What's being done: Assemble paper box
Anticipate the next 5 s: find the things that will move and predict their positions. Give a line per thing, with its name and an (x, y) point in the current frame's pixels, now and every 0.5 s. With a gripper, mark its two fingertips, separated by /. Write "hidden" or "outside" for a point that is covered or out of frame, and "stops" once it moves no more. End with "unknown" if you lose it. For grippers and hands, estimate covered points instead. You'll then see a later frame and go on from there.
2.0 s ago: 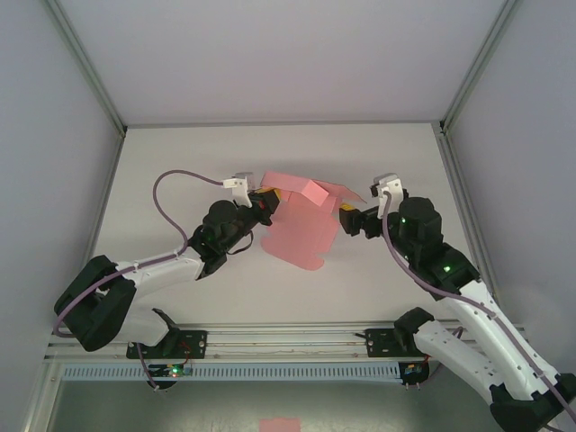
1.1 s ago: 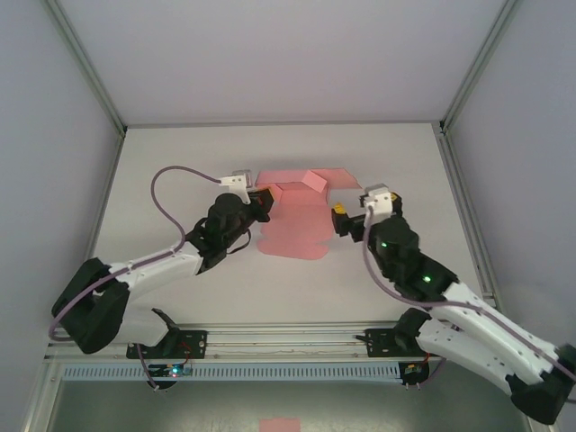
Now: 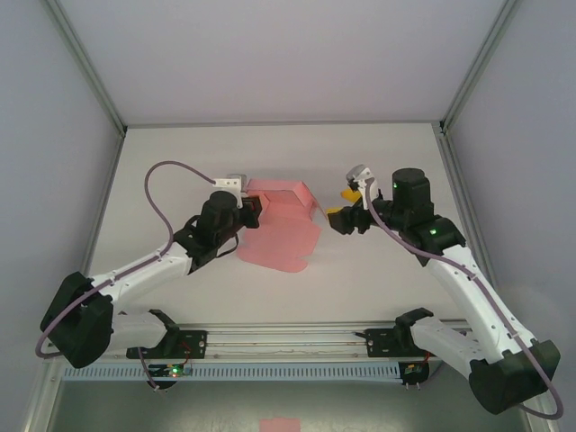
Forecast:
pink paper box: (280, 223) (280, 223) (282, 221) (288, 214) (290, 205) (287, 197) (291, 195) (294, 193) (293, 198) (292, 202) (292, 202)
robot's left gripper: (260, 199)/(260, 199) (265, 200)/(265, 200) (264, 200)/(264, 200) (264, 201)/(264, 201) (266, 201)/(267, 201) (262, 179)/(262, 179) (262, 185)/(262, 184) (263, 186)/(263, 185) (259, 193)/(260, 192) (266, 189)/(267, 189) (269, 190)/(270, 190)
robot's right gripper: (325, 212)/(340, 196) (303, 224)/(313, 209) (298, 216)/(311, 197) (302, 195)/(310, 187) (311, 177)/(312, 177) (317, 169)/(317, 169) (319, 167)/(319, 167) (319, 165)/(341, 158) (358, 160)/(387, 153) (337, 185)/(347, 168) (319, 196)/(323, 183)

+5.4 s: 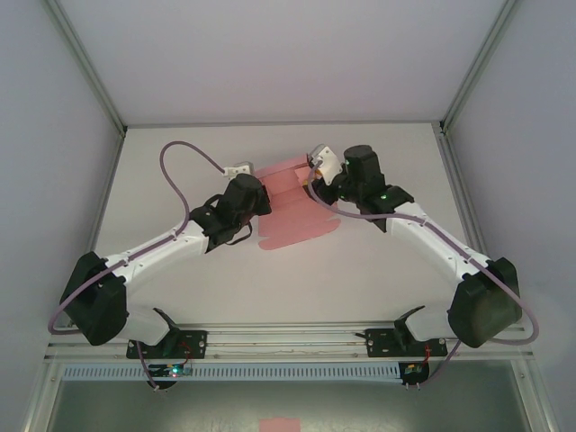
pink paper box: (292, 203) (299, 193) (305, 184) (302, 187) (299, 198) (305, 214) (286, 235) (278, 257) (283, 246) (292, 251) (292, 251)
robot's left gripper: (265, 193)/(265, 193) (269, 187)/(270, 187) (274, 181)/(274, 181) (272, 185)/(272, 185) (270, 190)/(270, 190) (280, 191)/(281, 191) (295, 205)/(295, 205) (290, 241)/(290, 242) (297, 236)/(297, 236) (309, 230)/(305, 240) (320, 201)/(315, 230)
robot's right gripper: (304, 182)/(315, 171) (317, 158)/(318, 157) (323, 144)/(323, 144) (316, 153)/(326, 148) (310, 174)/(345, 154) (370, 166)/(403, 169) (387, 181)/(423, 187) (395, 190)/(432, 197) (394, 190)/(431, 197) (391, 191)/(427, 197) (386, 192)/(422, 196)

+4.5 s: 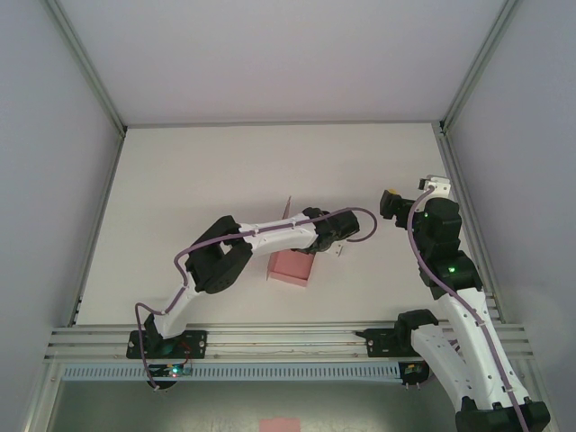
pink paper box: (292, 251) (292, 251) (292, 251) (291, 251) (290, 250) (292, 249) (292, 249) (292, 249) (292, 245) (296, 233) (302, 215)
robot's left gripper: (309, 230)/(305, 240) (320, 200)/(315, 230) (264, 183)/(298, 204) (279, 228)/(284, 231) (293, 234)/(293, 234) (298, 216)/(296, 229) (259, 210)/(263, 244) (259, 211)/(266, 234) (263, 223)/(266, 233) (266, 215)/(267, 216) (276, 193)/(278, 194)
robot's right gripper: (391, 191)/(427, 197) (386, 192)/(422, 196) (377, 196)/(411, 198) (375, 200)/(409, 202) (369, 204)/(402, 203) (346, 224)/(372, 209) (327, 237)/(347, 213) (327, 239)/(338, 219) (324, 235)/(328, 227) (325, 223)/(325, 223) (332, 191)/(332, 191)

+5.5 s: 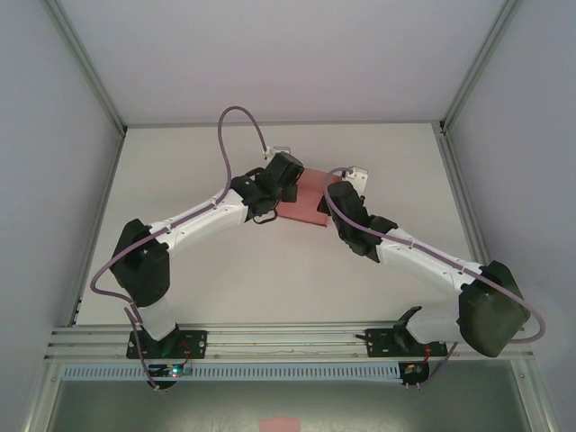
pink paper box: (309, 196) (310, 205) (312, 213) (313, 219) (311, 222) (310, 228) (309, 234) (306, 232) (306, 229) stops
robot's left gripper: (283, 182)/(285, 182) (284, 203)/(287, 203) (289, 207)/(292, 208) (292, 212)/(295, 212) (290, 216)/(294, 217) (280, 235)/(297, 238) (249, 224)/(282, 225) (263, 227)/(291, 216) (280, 231)/(296, 223) stops
robot's right gripper: (334, 188)/(335, 188) (332, 201)/(333, 201) (335, 207)/(335, 208) (335, 209)/(335, 209) (335, 214)/(335, 214) (335, 222)/(335, 222) (333, 226)/(333, 226) (329, 227)/(329, 227) (313, 248)/(332, 241) (323, 238)/(352, 230) (317, 228)/(338, 230)

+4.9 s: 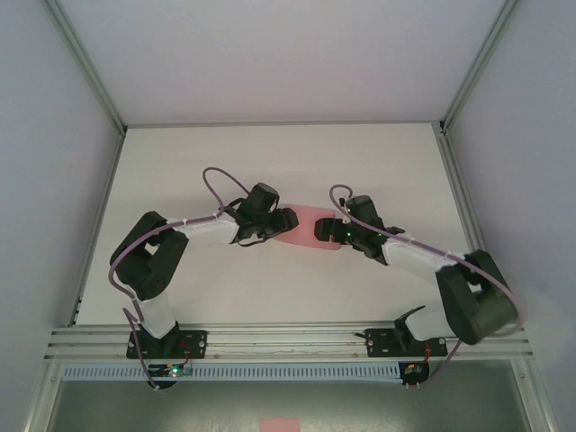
pink paper box: (308, 227) (303, 225) (305, 224) (307, 222) (308, 222) (306, 222) (305, 221) (309, 214) (314, 209) (318, 207) (317, 205)
robot's left gripper: (283, 229)/(297, 224) (280, 230)/(293, 226) (271, 231)/(286, 226) (281, 222)/(294, 218) (287, 220)/(288, 219) (281, 220)/(282, 220) (282, 220)/(283, 220) (271, 209)/(289, 207) (291, 190)/(308, 227) (301, 202)/(309, 238) (310, 200)/(314, 229)
robot's right gripper: (318, 227)/(342, 229) (320, 223)/(328, 225) (322, 223)/(328, 225) (323, 222)/(330, 223) (328, 219)/(344, 223) (321, 219)/(340, 225) (311, 211)/(323, 220) (320, 206)/(325, 210) (329, 199)/(334, 206) (329, 198)/(332, 209) (327, 197)/(329, 208)

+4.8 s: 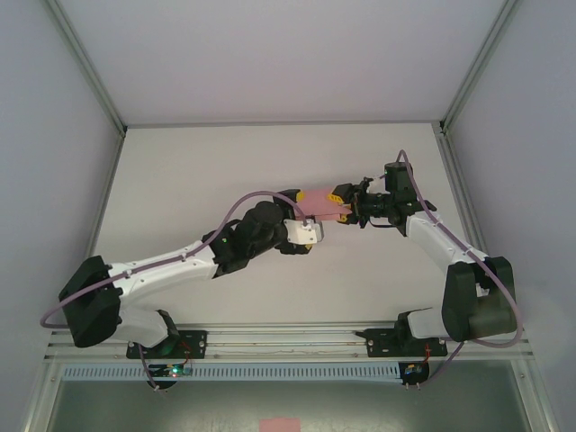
pink paper box: (319, 206) (314, 204) (305, 213) (289, 240) (291, 250) (292, 256) (291, 255) (293, 249) (290, 241) (287, 238) (284, 234)
robot's left gripper: (305, 199)/(312, 235) (310, 206)/(313, 221) (304, 205)/(305, 216) (287, 215)/(288, 225) (286, 224)/(290, 239) (263, 230)/(281, 245) (268, 245)/(278, 248) (272, 243)/(277, 243) (266, 238)/(270, 237) (262, 238)/(266, 237) (262, 246)/(267, 246)
robot's right gripper: (327, 197)/(330, 208) (328, 197)/(330, 208) (330, 188)/(337, 209) (364, 180)/(387, 185) (352, 198)/(377, 202) (317, 247)/(343, 249) (311, 254)/(333, 261) (309, 248)/(328, 259) (297, 238)/(312, 250) (294, 219)/(306, 225) (277, 216)/(295, 215)

